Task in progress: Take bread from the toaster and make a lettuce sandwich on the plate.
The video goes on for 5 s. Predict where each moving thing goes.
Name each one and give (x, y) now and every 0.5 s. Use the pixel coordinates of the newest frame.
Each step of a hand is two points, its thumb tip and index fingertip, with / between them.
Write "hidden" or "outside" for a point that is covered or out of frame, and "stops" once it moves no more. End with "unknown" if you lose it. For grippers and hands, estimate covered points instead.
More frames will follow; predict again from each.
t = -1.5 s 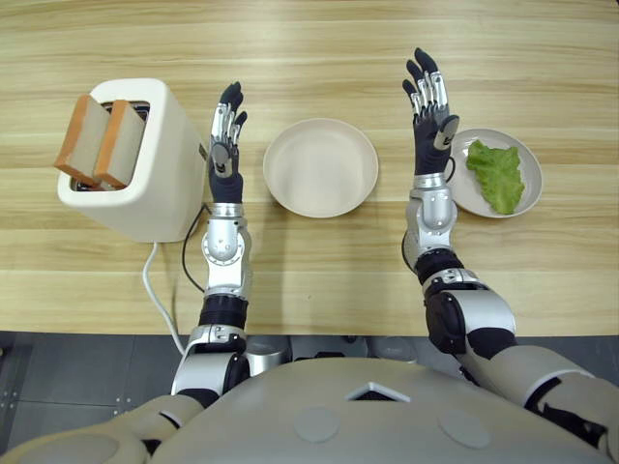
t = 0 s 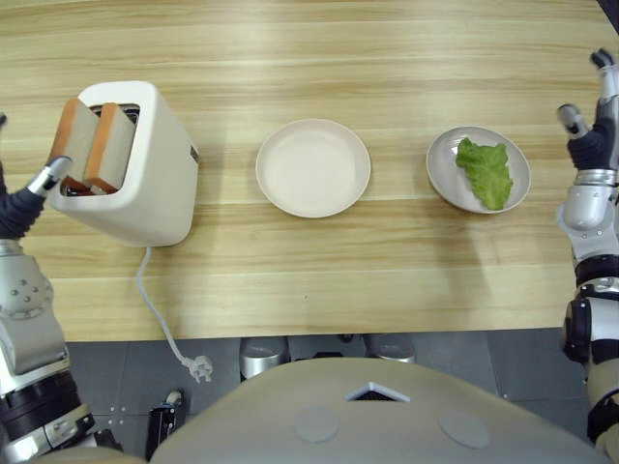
slice of bread: (77, 147) (77, 147) (77, 147) (77, 147) (77, 147) (74, 148) (73, 145) (76, 136) (56, 115) (36, 94) (25, 63)
green lettuce leaf: (486, 172) (486, 172) (486, 172) (486, 172) (486, 172) (481, 170) (479, 168) (484, 169) (478, 161) (472, 153) (470, 145)
hand on the left: (66, 160)/(3, 117) (62, 159)/(8, 125) (59, 158)/(13, 134) (69, 160)/(24, 136) (82, 162)/(38, 136) (78, 169)/(49, 151) (76, 159)/(47, 145) (74, 148)/(50, 132) (47, 121)/(30, 105) (20, 93)/(10, 77) (5, 60)/(1, 43)
hand on the right: (564, 109)/(597, 53) (523, 136)/(555, 81) (482, 162)/(513, 109) (471, 169)/(501, 122) (467, 172)/(497, 131) (468, 169)/(497, 129) (466, 185)/(475, 167) (465, 182)/(478, 169) (472, 170)/(480, 158) (478, 158)/(482, 147) (482, 148)/(484, 137)

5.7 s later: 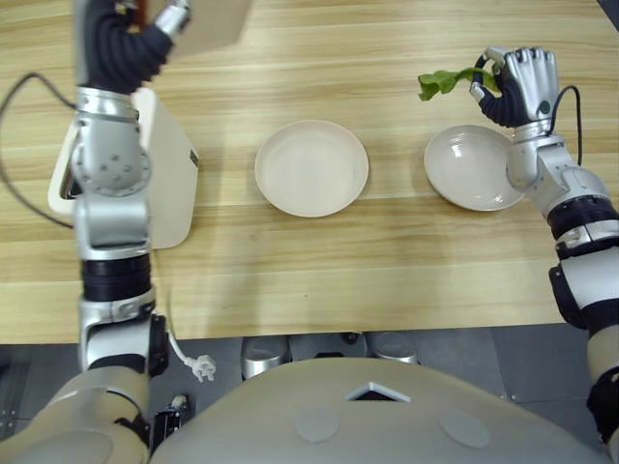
slice of bread: (198, 12) (307, 101) (317, 137) (316, 154) (313, 150) (322, 166) stops
green lettuce leaf: (458, 81) (437, 52) (423, 58) (413, 64) (411, 69) (409, 71) (408, 71) (388, 87) (365, 107) (318, 144) (311, 148)
hand on the left: (181, 3)/(150, 0) (289, 86)/(284, 58) (300, 125)/(290, 106) (300, 143)/(288, 128) (297, 139)/(288, 122) (305, 155)/(296, 138) (301, 142)/(292, 128) (277, 105)/(245, 77) (250, 64)/(188, 16) (274, 102)/(230, 22) (290, 119)/(254, 48)
hand on the right: (474, 87)/(478, 73) (456, 57)/(458, 44) (440, 62)/(443, 49) (431, 68)/(433, 55) (429, 73)/(431, 60) (427, 73)/(429, 62) (426, 74)/(428, 63) (406, 90)/(407, 78) (382, 109)/(381, 98) (332, 140)/(327, 127) (323, 146)/(317, 132)

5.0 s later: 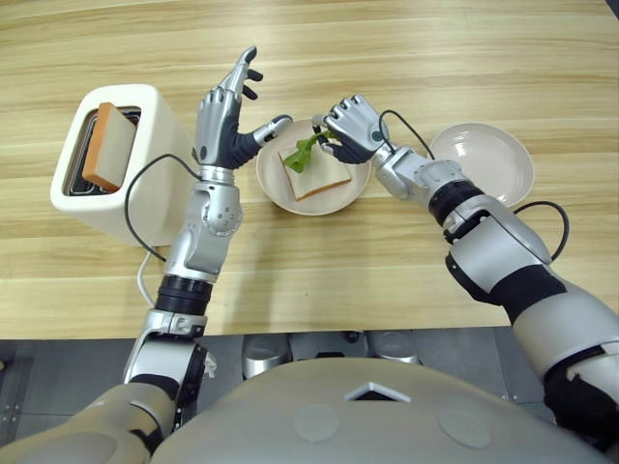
slice of bread: (110, 147) (110, 147) (110, 147) (110, 147) (110, 147) (110, 147) (110, 147) (103, 133) (94, 116) (85, 99) (162, 21)
green lettuce leaf: (311, 148) (303, 158) (305, 166) (307, 163) (309, 160) stops
hand on the left: (290, 119)/(254, 48) (299, 128)/(268, 60) (298, 130)/(269, 65) (283, 112)/(243, 39) (197, 83)/(122, 21) (110, 96)/(17, 66) (130, 137)/(61, 99) (115, 129)/(61, 95) (91, 110)/(50, 81) (67, 90)/(39, 68) (129, 5)/(97, 2)
hand on the right: (323, 146)/(317, 132) (317, 162)/(310, 151) (319, 180)/(314, 170) (321, 178)/(321, 124) (368, 126)/(371, 40) (410, 104)/(428, 2) (411, 103)/(428, 2) (409, 104)/(426, 3) (407, 106)/(423, 5) (404, 108)/(420, 7) (398, 112)/(413, 10)

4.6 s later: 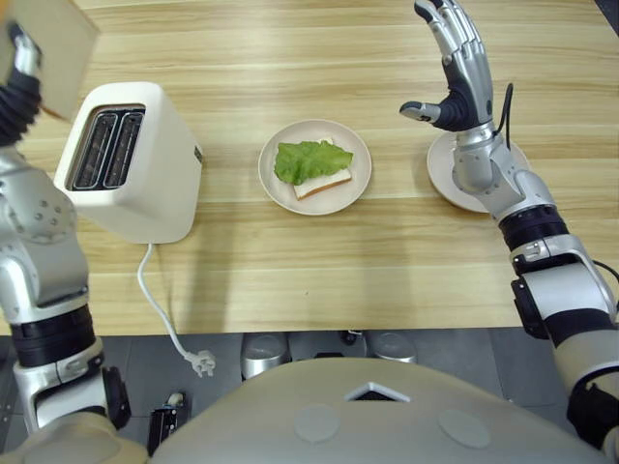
slice of bread: (46, 52) (192, 14) (323, 101) (323, 123) (323, 145) (315, 148) (310, 153) (309, 161) (310, 157) stops
green lettuce leaf: (309, 160) (314, 160) (314, 160) (318, 161) stops
hand on the left: (15, 27)/(0, 10) (158, 0)/(121, 0) (314, 72)/(311, 54) (315, 96)/(312, 81) (316, 120)/(313, 109) (305, 125)/(300, 113) (307, 117)/(295, 116) outside (263, 44)/(218, 0) (260, 108)/(244, 82) (268, 198)/(274, 186)
hand on the right: (401, 109)/(416, 7) (398, 112)/(412, 11) (391, 120)/(401, 22) (364, 162)/(363, 85) (337, 204)/(325, 147) (319, 208)/(306, 158) (313, 201)/(303, 161) (312, 205)/(302, 171) (343, 155)/(334, 114) (366, 170)/(358, 143) (355, 223)/(346, 212)

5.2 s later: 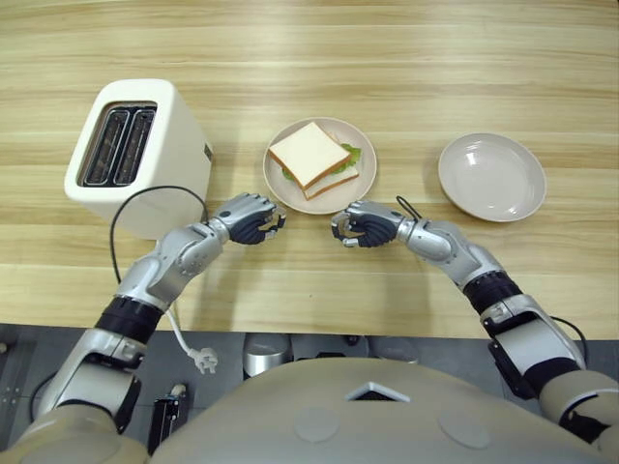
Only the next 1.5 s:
slice of bread: (323, 168) (325, 143) (328, 124) (328, 124)
slice of bread: (310, 155) (312, 129) (317, 109) (317, 109)
green lettuce leaf: (321, 162) (323, 136) (327, 117) (327, 117)
round beige plate: (321, 166) (322, 139) (326, 122) (326, 122)
hand on the left: (276, 230)/(282, 218) (295, 198)/(293, 183) (283, 165)/(280, 148) (250, 132)/(241, 72)
hand on the right: (344, 241)/(335, 231) (349, 197)/(344, 187) (354, 166)/(352, 156) (387, 142)/(368, 87)

